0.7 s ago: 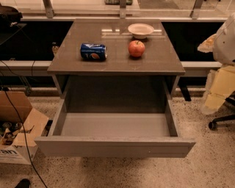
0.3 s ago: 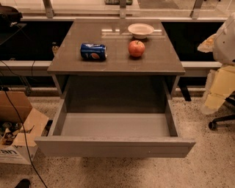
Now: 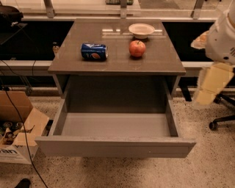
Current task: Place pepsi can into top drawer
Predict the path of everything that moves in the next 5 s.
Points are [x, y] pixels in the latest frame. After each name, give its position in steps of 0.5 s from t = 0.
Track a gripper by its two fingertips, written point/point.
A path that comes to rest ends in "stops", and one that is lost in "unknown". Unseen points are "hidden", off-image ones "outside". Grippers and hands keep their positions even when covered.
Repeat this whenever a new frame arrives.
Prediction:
robot gripper: [198, 106]/[192, 45] [171, 94]/[171, 37] [149, 84]/[151, 33] [134, 77]/[138, 31] [131, 76]/[137, 32] [118, 71]/[125, 33] [106, 66]/[113, 34] [96, 62]/[103, 37] [91, 62]/[99, 39] [89, 60]/[95, 43] [92, 57]/[96, 44]

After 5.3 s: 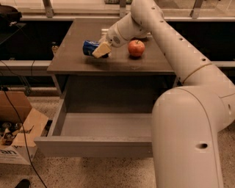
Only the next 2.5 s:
blue pepsi can: [97, 49] [102, 54] [111, 72] [111, 97] [111, 102] [119, 110]
robot gripper: [94, 55]/[98, 42] [101, 61]/[104, 45] [111, 80]/[113, 61] [110, 104]/[112, 86] [110, 109]/[112, 92] [118, 116]/[120, 101]

